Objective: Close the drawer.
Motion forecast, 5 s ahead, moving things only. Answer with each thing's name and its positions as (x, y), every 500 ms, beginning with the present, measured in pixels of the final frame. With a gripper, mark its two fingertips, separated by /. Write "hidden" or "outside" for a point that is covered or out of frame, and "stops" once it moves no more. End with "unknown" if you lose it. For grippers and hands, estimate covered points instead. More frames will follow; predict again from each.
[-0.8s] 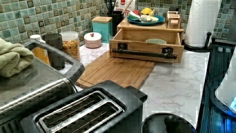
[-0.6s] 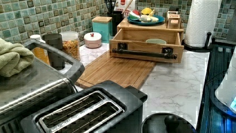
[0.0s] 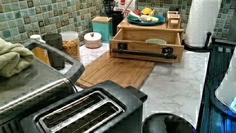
wooden drawer with black handle: (147, 44) (147, 44) (147, 44) (147, 44) (147, 44) (147, 44) (147, 44) (147, 42) (148, 39) (148, 37) (149, 36)
light green bowl: (156, 44) (156, 44) (156, 44) (156, 44) (156, 44) (156, 44) (156, 44) (156, 42) (157, 39) hidden hidden
robot gripper: (110, 14)/(109, 14) (120, 30)/(119, 30) (128, 47)/(126, 46) (136, 59)/(135, 58) (139, 61)/(138, 60) (145, 66)/(144, 65) (148, 68)/(146, 66) (144, 62)/(144, 60) (143, 56)/(143, 54) (143, 52)/(143, 51) (144, 50)/(144, 49)

